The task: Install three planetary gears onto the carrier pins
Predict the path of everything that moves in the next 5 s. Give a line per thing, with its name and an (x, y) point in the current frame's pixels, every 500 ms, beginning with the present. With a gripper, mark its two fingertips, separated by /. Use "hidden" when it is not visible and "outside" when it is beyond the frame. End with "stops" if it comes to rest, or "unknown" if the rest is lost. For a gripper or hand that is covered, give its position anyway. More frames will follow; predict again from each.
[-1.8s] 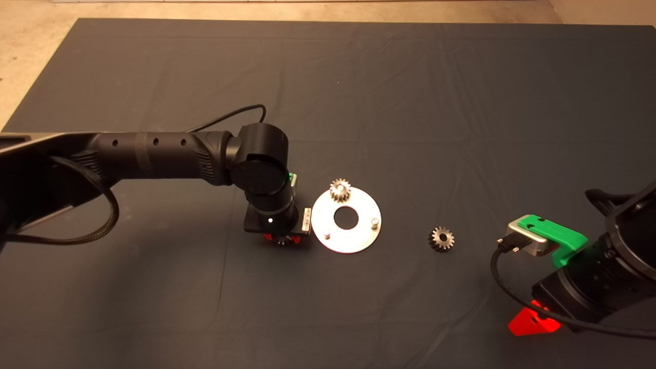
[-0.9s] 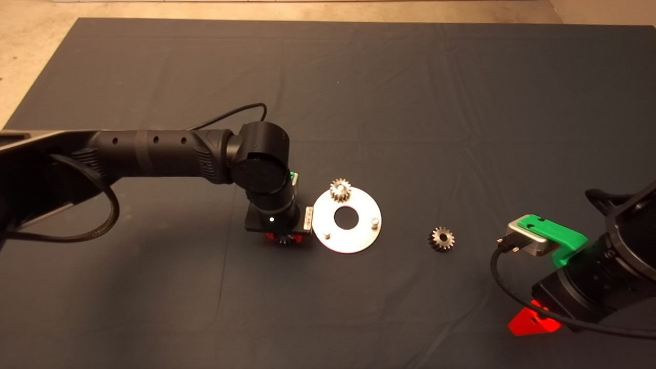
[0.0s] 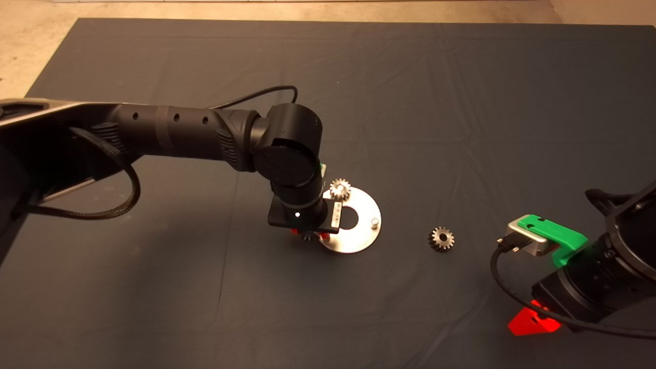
small silver gear: (310, 232) (325, 239) (332, 234) (333, 231) (330, 230) (328, 231) stops
robot's left gripper: (305, 235)/(320, 236) (321, 241)/(336, 243) (328, 236)/(343, 237) (329, 233)/(344, 234) (325, 231)/(340, 232) stops

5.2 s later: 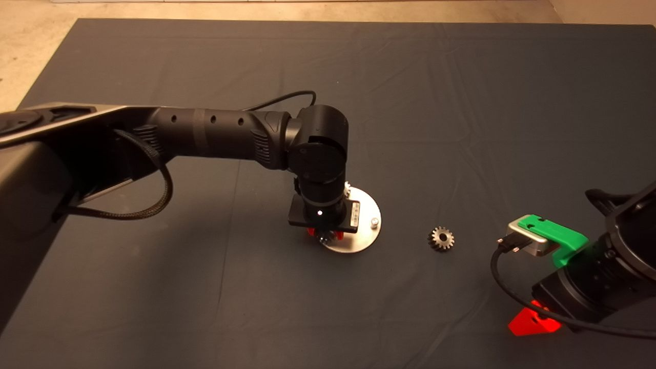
robot's left gripper: (321, 236)/(336, 237) (321, 239)/(336, 240) (320, 239)/(337, 240) (318, 242)/(338, 243) (312, 242)/(337, 243) (290, 232)/(321, 234) (231, 243)/(271, 245) (186, 279)/(237, 283) (158, 289)/(215, 290) (149, 294)/(207, 293) (148, 297)/(206, 297)
robot's right gripper: (518, 330)/(564, 300) (518, 330)/(564, 300) (518, 330)/(564, 300) (518, 330)/(564, 300) (519, 329)/(566, 300) (519, 329)/(565, 300) (515, 317)/(552, 283) (511, 293)/(530, 250) (482, 262)/(489, 219) (473, 260)/(474, 214) (463, 262)/(464, 217)

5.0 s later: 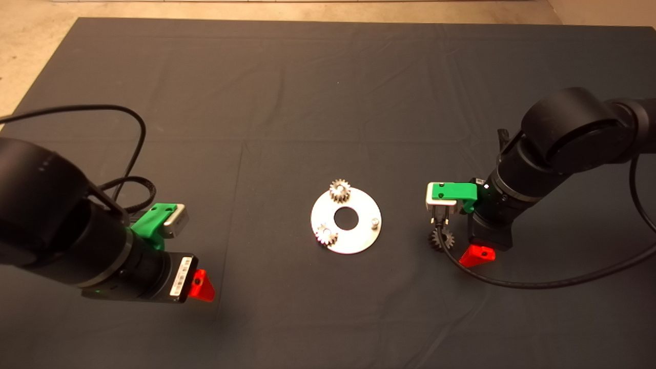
robot's left gripper: (148, 297)/(206, 297) (147, 298)/(205, 298) (147, 299)/(205, 299) (146, 298)/(204, 299) (145, 302)/(203, 303) (144, 303)/(203, 305) (144, 305)/(203, 307) (141, 306)/(200, 307) stops
robot's right gripper: (463, 262)/(464, 217) (461, 261)/(462, 215) (460, 264)/(460, 216) (455, 269)/(456, 222) (452, 265)/(457, 222) (440, 262)/(445, 220) (437, 260)/(441, 221) (437, 257)/(441, 223) (438, 255)/(442, 225) stops

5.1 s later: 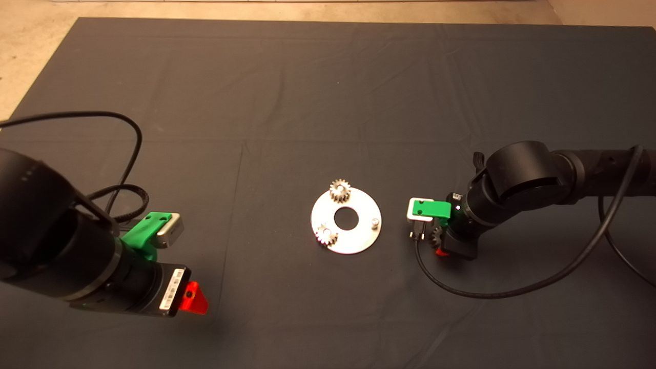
small silver gear: (441, 238) (441, 238) (439, 227) (428, 216) (408, 215) (386, 215) (377, 215) stops
robot's left gripper: (139, 308)/(198, 310) (139, 308)/(198, 310) (138, 308)/(198, 310) (136, 309)/(196, 309) (136, 309)/(196, 309) (136, 309)/(195, 309) (135, 309)/(195, 309) (133, 312)/(193, 312) (130, 315)/(190, 315) stops
robot's right gripper: (440, 250)/(442, 231) (440, 249)/(442, 232) (439, 245)/(442, 228) (426, 226)/(429, 208) (409, 231)/(412, 213) (387, 229)/(390, 211) (377, 229)/(380, 211) stops

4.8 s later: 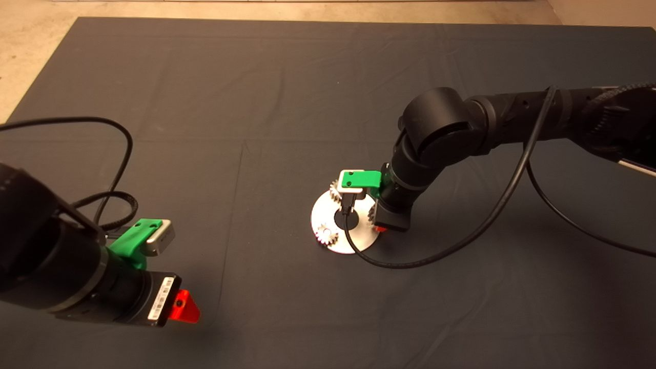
robot's right gripper: (379, 227)/(381, 209) (379, 226)/(381, 209) (379, 227)/(381, 210) (378, 228)/(380, 211) (377, 229)/(379, 212) (375, 229)/(377, 212) (374, 231)/(376, 214) (374, 234)/(376, 217) (374, 235)/(376, 218) (373, 236)/(375, 216) (374, 241)/(376, 215)

